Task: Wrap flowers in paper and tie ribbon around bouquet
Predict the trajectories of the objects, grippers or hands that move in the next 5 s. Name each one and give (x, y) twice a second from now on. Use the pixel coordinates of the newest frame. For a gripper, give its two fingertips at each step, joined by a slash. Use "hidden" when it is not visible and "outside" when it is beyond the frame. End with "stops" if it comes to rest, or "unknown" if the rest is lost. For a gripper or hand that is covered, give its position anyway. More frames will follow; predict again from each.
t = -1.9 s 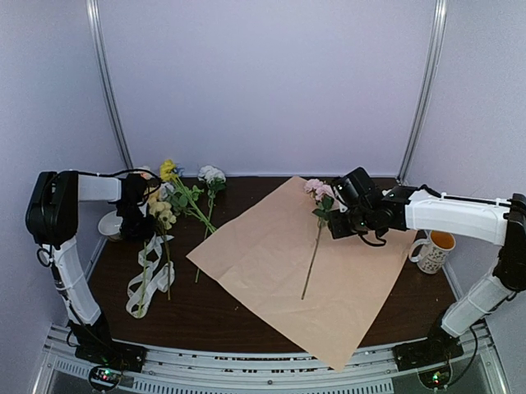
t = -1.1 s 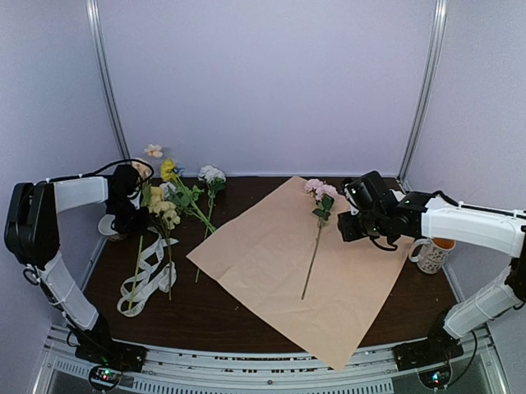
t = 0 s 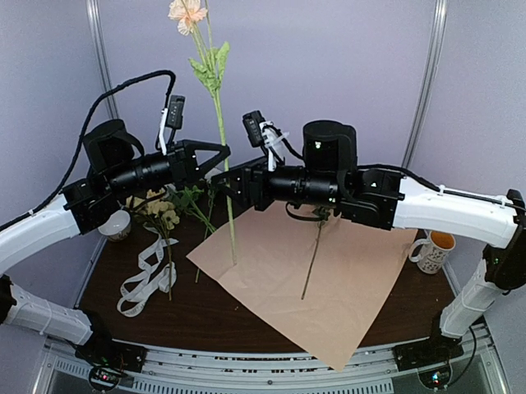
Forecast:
peach flower stem: (214, 98) (275, 148) (309, 195) (301, 222) (292, 223) (283, 223) stops
pale yellow rose spray: (158, 223) (158, 223) (158, 223) (157, 217) (156, 202) (155, 186) (192, 118) (219, 115) (289, 171) (306, 204) (300, 217)
robot's left gripper: (228, 149)/(228, 149) (222, 150)/(235, 152) (161, 212)/(177, 210) (167, 240)/(174, 239) (172, 241)/(172, 241) (161, 209)/(161, 209) (195, 159)/(195, 159) (230, 161)/(230, 161) (206, 157)/(224, 159) (172, 190)/(190, 187) (180, 199)/(197, 198)
robot's right gripper: (215, 177)/(230, 171) (245, 186)/(246, 186) (316, 231)/(319, 232) (324, 241)/(336, 241) (322, 238)/(334, 238) (323, 230)/(336, 230) (248, 190)/(260, 185) (221, 182)/(225, 180) (304, 205)/(305, 205) (319, 235)/(332, 234) (321, 233)/(335, 232)

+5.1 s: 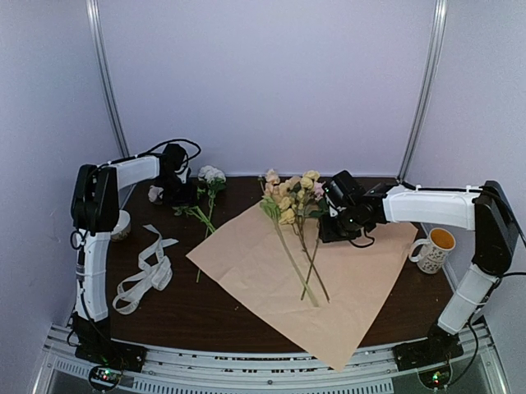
blush white rose stem: (179, 220) (176, 209) (160, 165) (208, 96) (230, 94) (292, 160) (313, 212) (315, 223) stops
white ruffled flower stem: (210, 205) (205, 208) (212, 213) (212, 213) (212, 213) (212, 213) (212, 213) (209, 211) (196, 198) (195, 129) (194, 84)
bright yellow flower stem: (191, 205) (201, 204) (205, 205) (205, 205) (205, 205) (205, 205) (205, 205) (204, 205) (196, 205) stops
white ribbon: (145, 273) (140, 270) (131, 268) (131, 268) (131, 268) (131, 268) (131, 268) (131, 268) (132, 270) (135, 270) (136, 271)
robot's left gripper: (181, 205)/(197, 204) (180, 215)/(181, 215) (162, 177)/(162, 177) (204, 123)/(204, 123) (234, 123)/(234, 124) (218, 120)/(235, 123) (181, 205)/(198, 208) (188, 228)/(197, 232) (188, 227)/(188, 227) (188, 148)/(188, 149) (218, 118)/(218, 118)
robot's right gripper: (321, 235)/(335, 233) (321, 235)/(335, 233) (319, 231)/(333, 230) (259, 180)/(270, 177) (233, 154)/(241, 151) (283, 175)/(284, 175) (317, 235)/(327, 235) (321, 230)/(333, 230) (322, 225)/(334, 225) (299, 206)/(311, 206) (234, 164)/(247, 158)

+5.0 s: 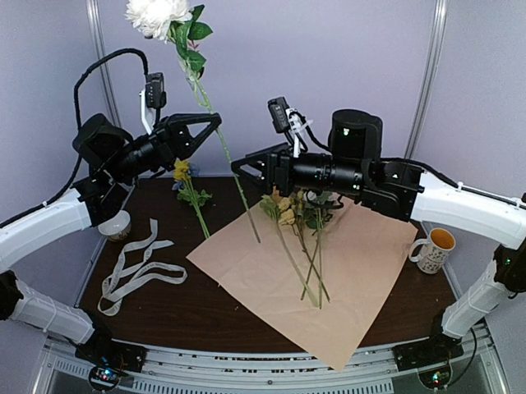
white ruffled flower stem: (194, 80) (218, 90) (315, 191) (308, 210) (292, 215) stops
bright yellow flower stem: (195, 205) (195, 205) (195, 205) (195, 205) (195, 205) (193, 206) (184, 212) (180, 215) (182, 214) (186, 211) (191, 209)
blue flower stem: (198, 213) (198, 213) (198, 213) (198, 213) (198, 213) (196, 213) (186, 216) (181, 217) (183, 216) (187, 216) (191, 215)
white ribbon: (136, 271) (136, 271) (136, 271) (136, 271) (136, 271) (136, 271) (130, 269) (127, 267) stops
robot's left gripper: (219, 118)/(219, 119) (237, 128)/(237, 129) (207, 143)/(228, 147) (203, 160)/(225, 166) (180, 164)/(201, 168) (195, 206)/(211, 214) (181, 219)/(196, 227) (169, 228)/(181, 232) (176, 228)/(182, 229) (180, 228)/(182, 229) (184, 227)/(184, 227)
robot's right gripper: (234, 164)/(247, 157) (238, 166)/(239, 166) (316, 215)/(317, 215) (315, 236)/(316, 236) (312, 231)/(323, 232) (312, 228)/(324, 227) (315, 229)/(327, 228) stops

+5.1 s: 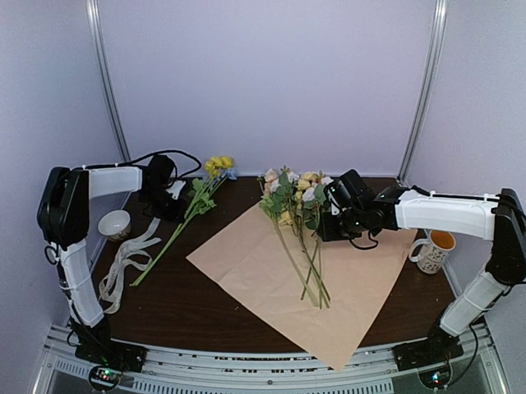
bright yellow flower stem: (192, 209) (221, 144) (240, 114) (262, 114) (291, 161) (314, 206) (313, 213) stops
blue flower stem: (192, 215) (192, 215) (192, 215) (192, 215) (192, 215) (192, 215) (193, 215) (195, 215) (223, 136) (249, 112) (279, 130)
robot's left gripper: (183, 221)/(183, 221) (195, 189)/(195, 189) (224, 154)/(224, 154) (238, 164)/(238, 165) (192, 174)/(212, 178) (170, 234)/(187, 238) (176, 237)/(185, 240) (183, 236)/(183, 236) (201, 187)/(202, 187) (248, 175)/(248, 176) (250, 182)/(258, 188)
robot's right gripper: (318, 231)/(330, 230) (305, 217)/(317, 217) (249, 137)/(257, 137) (249, 144)/(249, 144) (319, 179)/(320, 179) (320, 210)/(328, 210) (332, 216)/(342, 215) (334, 210)/(345, 210) (299, 189)/(308, 188) (250, 154)/(262, 156) (264, 155)/(265, 155)

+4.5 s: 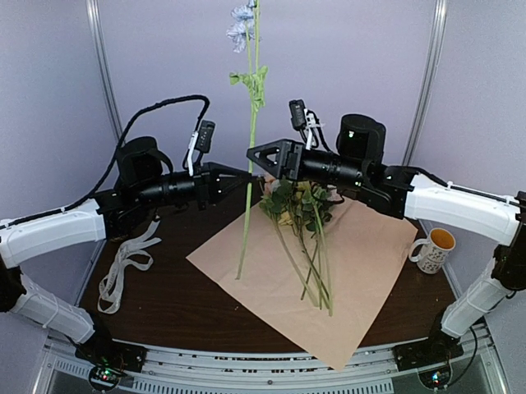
peach flower stem: (278, 223) (278, 223) (278, 223) (278, 223) (278, 223) (278, 223) (278, 223) (277, 223) (271, 223) (264, 223) (264, 223)
pale yellow rose spray: (300, 217) (300, 217) (300, 217) (300, 217) (300, 217) (300, 217) (300, 217) (299, 217) (294, 218) (287, 218) (287, 218)
blush white rose stem: (315, 223) (315, 223) (315, 223) (316, 223) (317, 223) (317, 223) (317, 223) (317, 223) (311, 224) (304, 224) (304, 224)
white ruffled flower stem: (292, 215) (292, 215) (292, 215) (292, 215) (292, 215) (292, 215) (292, 215) (291, 215) (286, 215) (279, 216) (279, 216)
bright yellow flower stem: (313, 213) (313, 213) (313, 214) (310, 216) (309, 217) (309, 217) (309, 217) (308, 217) (302, 217) (293, 218) (293, 218)
blue flower stem: (251, 111) (281, 131) (311, 189) (302, 216) (296, 218) (296, 218) (296, 218) (295, 218) (289, 219) (280, 219) (280, 219)
pink flower stem: (319, 225) (319, 225) (319, 225) (319, 225) (319, 225) (319, 225) (319, 225) (318, 225) (313, 227) (306, 228) (306, 228)
tan wrapping paper: (306, 263) (306, 263) (306, 263) (306, 263) (306, 263) (306, 263) (306, 263) (305, 263) (297, 263) (288, 265) (288, 266)
robot's left gripper: (250, 177)/(250, 177) (246, 180)/(257, 187) (184, 234)/(204, 239) (186, 258)/(203, 265) (185, 261)/(202, 269) (186, 258)/(203, 266) (192, 260)/(200, 264) (195, 261)/(198, 263) (182, 254)/(186, 255) (167, 250)/(172, 252) (162, 232)/(170, 234)
robot's right gripper: (248, 153)/(260, 155) (276, 155)/(277, 156) (318, 211)/(321, 211) (318, 217)/(332, 215) (366, 241)/(382, 243) (379, 256)/(398, 259) (382, 271)/(401, 278) (371, 267)/(389, 276) (363, 267)/(373, 273) (342, 268)/(351, 272) (369, 244)/(384, 248)

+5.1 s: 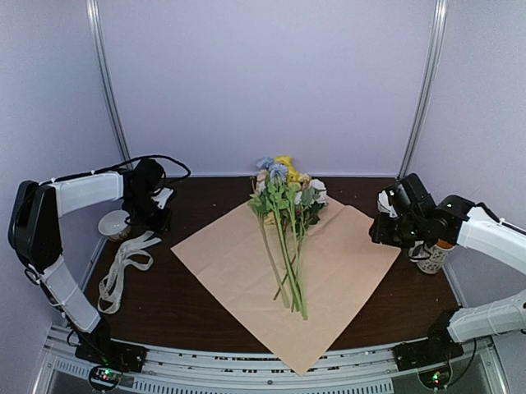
robot's left gripper: (163, 230)/(171, 233) (174, 245)/(182, 248) (173, 251)/(181, 254) (173, 251)/(181, 254) (173, 251)/(181, 254) (173, 251)/(181, 254) (172, 249)/(181, 252) (172, 248)/(181, 251) (173, 243)/(181, 246) (204, 223)/(215, 237) (235, 287)/(239, 312)
robot's right gripper: (370, 232)/(385, 235) (268, 242)/(281, 237) (273, 269)/(279, 265) (288, 268)/(292, 265) (272, 278)/(276, 274) (283, 280)/(286, 277) (296, 254)/(303, 251) (322, 288)/(329, 285) (306, 289)/(313, 286) (323, 301)/(336, 300) (325, 329)/(335, 332)

